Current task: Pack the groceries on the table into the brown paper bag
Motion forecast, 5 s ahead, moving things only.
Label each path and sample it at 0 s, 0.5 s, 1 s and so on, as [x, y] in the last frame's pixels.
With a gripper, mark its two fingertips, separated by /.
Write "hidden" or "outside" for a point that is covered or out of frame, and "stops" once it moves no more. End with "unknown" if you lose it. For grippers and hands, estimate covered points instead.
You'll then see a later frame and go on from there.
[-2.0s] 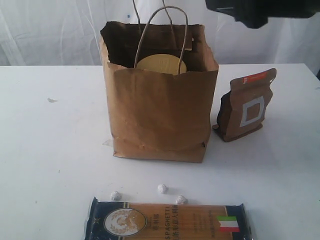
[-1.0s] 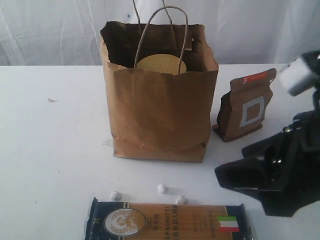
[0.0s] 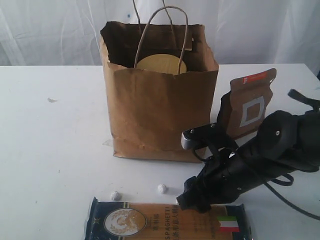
small white candy: [181, 200] hidden hidden hidden hidden hidden hidden [166, 62] stops
robot's right gripper: [184, 205]/[206, 192] [169, 197]/[191, 184] [173, 203]/[189, 194] [177, 202]/[185, 197] [171, 139]/[179, 134] [188, 37]/[195, 35] [161, 38]/[188, 32] [182, 9]/outside [214, 52]/[244, 35] [234, 131]/[261, 110] [182, 200]/[205, 183]

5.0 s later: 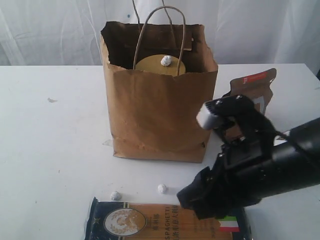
small white candy: [166, 61] [166, 61] [172, 56] [171, 56] [166, 59] stops
robot's right gripper: [182, 200]/[205, 183] [155, 193]/[177, 179] [154, 196]/[172, 184] [158, 192]/[167, 186] [154, 163]/[159, 160] [205, 61]/[210, 60] [192, 34]/[197, 33] [174, 40]/[199, 33] outside [217, 85]/[245, 71] [172, 176]/[193, 155]

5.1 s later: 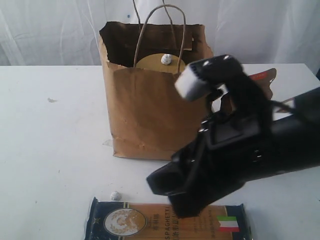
small white candy: [115, 196] hidden hidden hidden hidden hidden hidden hidden [187, 65] hidden hidden
robot's right gripper: [154, 184]/[176, 162] [119, 201]/[139, 185] [98, 194]/[118, 181] [100, 203]/[119, 190] [108, 200]/[115, 195] [90, 141]/[95, 138] [154, 24]/[159, 22] outside [174, 17]/[181, 16] outside [293, 7]/outside

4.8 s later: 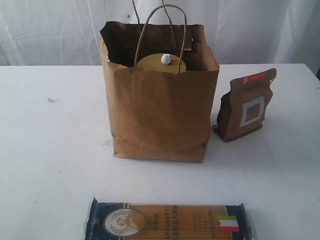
brown coffee pouch with orange label: [246, 106] [246, 106] [246, 106] [246, 106] [242, 112] [250, 89] [257, 24] [205, 21] [187, 26] [179, 29] [177, 30]
robot's right gripper: outside [274, 34]/[305, 44] [260, 54]/[288, 66] [250, 63]/[275, 76] [237, 93]/[260, 103] [241, 82]/[261, 85] outside outside outside outside outside

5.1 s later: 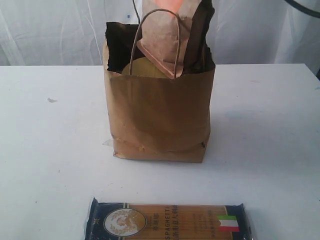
brown coffee pouch with orange label: [177, 30] [174, 41] [193, 50] [188, 83] stops
spaghetti packet: [168, 223] [168, 223] [168, 223] [168, 223] [168, 223] [168, 223] [168, 223] [168, 223] [168, 223] [168, 223] [159, 224]
robot's right gripper: outside outside outside outside outside [246, 127]/[253, 118] [163, 212]/[175, 169] outside/[142, 197] outside/[131, 199] outside/[126, 209] [110, 231]/[116, 209]

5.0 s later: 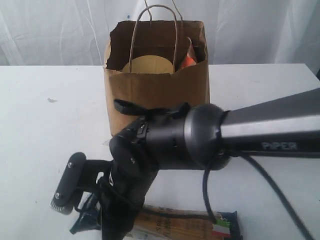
spaghetti packet: [159, 224] [120, 180] [123, 94] [166, 27] [192, 13] [211, 8] [185, 7] [169, 27] [167, 40] [165, 48] [163, 60]
robot's right gripper: [110, 231]/[116, 209] [86, 168]/[101, 147] [98, 70]/[121, 52] outside outside outside outside outside outside [128, 6]/outside [149, 22]/outside

